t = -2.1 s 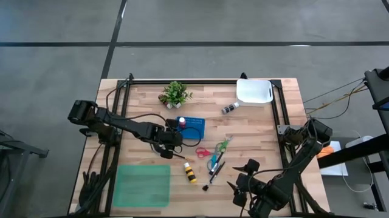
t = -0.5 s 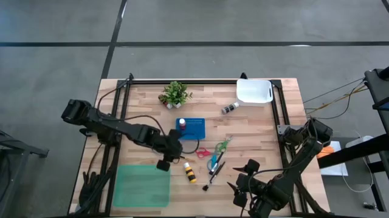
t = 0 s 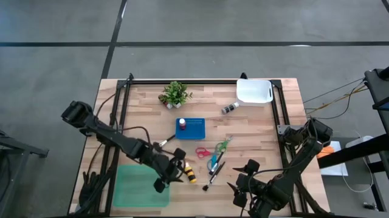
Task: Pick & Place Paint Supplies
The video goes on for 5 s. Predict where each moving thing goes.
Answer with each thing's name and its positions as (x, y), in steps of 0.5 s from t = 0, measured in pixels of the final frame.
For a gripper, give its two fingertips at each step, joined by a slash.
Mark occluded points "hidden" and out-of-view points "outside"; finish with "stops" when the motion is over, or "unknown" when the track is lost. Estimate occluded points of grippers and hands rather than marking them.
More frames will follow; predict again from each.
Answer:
translucent green tray: (142, 186) (142, 186) (142, 186) (142, 183) (148, 182) (150, 182) (150, 182) (150, 182) (146, 182) (143, 183) (141, 184)
robot's left gripper: (188, 174)/(183, 181) (192, 178)/(188, 184) (194, 177)/(189, 182) (194, 175)/(189, 179) (196, 175)/(191, 180) (206, 168)/(204, 175) (198, 167)/(199, 174) (193, 168)/(194, 175) (186, 168)/(187, 174) (179, 171)/(180, 178) (179, 180)/(178, 188)

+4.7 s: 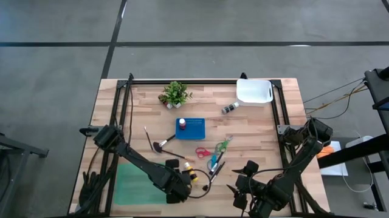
yellow paint bottle with white cap: (191, 172) (191, 172) (191, 172) (191, 172) (191, 172) hidden hidden (190, 169) (192, 169) (195, 175) (196, 185)
robot's left gripper: (177, 177)/(177, 184) (188, 181)/(186, 188) (196, 173)/(190, 181) (196, 174)/(191, 182) (198, 175)/(194, 184) (199, 172)/(195, 181) (198, 172)/(193, 180) (197, 171)/(192, 179) (198, 174)/(195, 179) (212, 181)/(208, 187) (205, 200)/(200, 207)
robot's right gripper: (227, 185)/(232, 171) (227, 185)/(232, 171) (228, 185)/(232, 172) (228, 186)/(232, 172) (228, 186)/(232, 172) (228, 185)/(232, 172) (228, 186)/(232, 172) (228, 185)/(232, 172) (228, 186)/(232, 172) (231, 189)/(235, 175) (234, 191)/(241, 178)

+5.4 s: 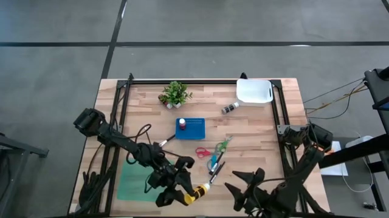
yellow paint bottle with white cap: (197, 193) (194, 193) (186, 189) (179, 190) (171, 193) (166, 203) (168, 208) (174, 211) (176, 213) (179, 212) (186, 208)
robot's left gripper: (192, 198)/(187, 207) (188, 195)/(183, 204) (179, 186)/(174, 197) (165, 188)/(159, 199) (157, 192)/(151, 202) (148, 206)/(143, 213) (159, 211)/(153, 216) (166, 217)/outside outside outside (179, 217)/(173, 217)
robot's right gripper: (225, 183)/(232, 172) (223, 185)/(228, 178) (222, 178)/(224, 175) (212, 183)/(214, 178) (198, 201)/(200, 196) (191, 208)/(191, 202) (192, 209)/(190, 199) (198, 214)/(193, 200) outside/(193, 209) (194, 217)/(187, 204) outside/(202, 204)

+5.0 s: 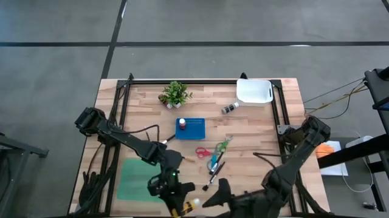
yellow paint bottle with white cap: (186, 208) (198, 201) (203, 199) (204, 203) (204, 203) (203, 204) (205, 201) (207, 197) (208, 187) (207, 169) (207, 168)
robot's left gripper: (179, 217)/(173, 217) (195, 211)/(188, 211) (199, 211)/(193, 212) (198, 211)/(192, 212) (197, 212)/(191, 212) (197, 212)/(191, 213) (198, 212)/(192, 213) (203, 206)/(191, 209) (207, 176)/(202, 189) (201, 167)/(200, 178) (203, 157)/(203, 166)
robot's right gripper: outside/(202, 204) (219, 215)/(216, 200) (222, 202)/(222, 188) (218, 204)/(218, 190) (212, 206)/(211, 191) (210, 202)/(209, 194) (209, 201)/(208, 196) (211, 201)/(210, 196) (218, 186)/(218, 181) (214, 171)/(215, 167) (210, 169)/(212, 164)

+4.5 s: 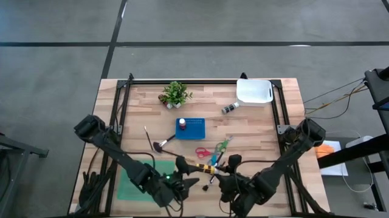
yellow paint bottle with white cap: (207, 169) (207, 168) (206, 167) (205, 167) (205, 185) (207, 185) (208, 185) (207, 180) (204, 165) (199, 133) hidden
robot's left gripper: (201, 167)/(200, 178) (203, 157)/(203, 166) (204, 161)/(203, 167) (204, 162)/(203, 167) (207, 179)/(205, 186) (211, 180)/(209, 187) (210, 179)/(208, 187) (208, 166)/(206, 175) (180, 140)/(184, 147) (165, 138)/(170, 153) (166, 138)/(169, 153)
robot's right gripper: (214, 171)/(215, 167) (210, 169)/(212, 164) (210, 170)/(211, 165) (211, 176)/(212, 167) (219, 186)/(222, 177) (214, 191)/(217, 183) (213, 189)/(214, 185) (213, 187)/(214, 184) (209, 166)/(211, 162) (199, 134)/(200, 129) (202, 125)/(203, 121)

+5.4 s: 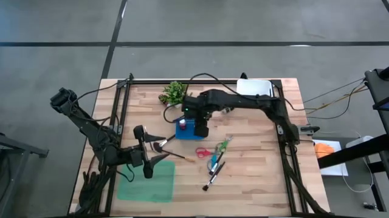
robot's right gripper: (198, 124)/(198, 120) (196, 123)/(195, 119) (196, 124)/(195, 120) (196, 125)/(196, 121) (194, 126)/(194, 118) (204, 117)/(204, 106) (227, 115)/(225, 105) (229, 110)/(227, 101) (229, 113)/(227, 104) stops

